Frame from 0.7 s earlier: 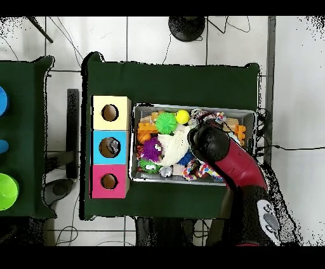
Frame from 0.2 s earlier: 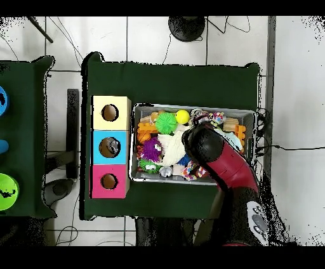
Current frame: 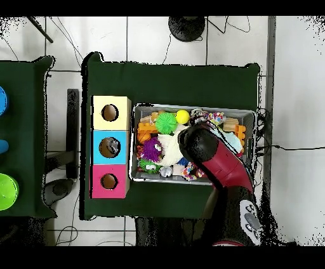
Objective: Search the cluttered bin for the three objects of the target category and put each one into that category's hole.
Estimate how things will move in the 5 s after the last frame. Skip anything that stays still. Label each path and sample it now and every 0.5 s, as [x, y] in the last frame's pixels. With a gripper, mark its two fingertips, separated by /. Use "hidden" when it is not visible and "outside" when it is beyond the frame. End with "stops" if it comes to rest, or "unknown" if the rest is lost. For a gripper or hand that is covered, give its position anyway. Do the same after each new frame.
blue plastic cup: [1, 147] [1, 146] [1, 146] [1, 147] [3, 149] [6, 153] [7, 158] stops
gripper: [202, 120]/[206, 129] [200, 122]/[204, 132] [199, 124]/[203, 133] [201, 125]/[205, 134] [203, 125]/[207, 134] [202, 127]/[207, 136] [207, 125]/[211, 135] [210, 122]/[215, 131] [211, 118]/[216, 127] [210, 120]/[215, 129] [210, 121]/[214, 131]

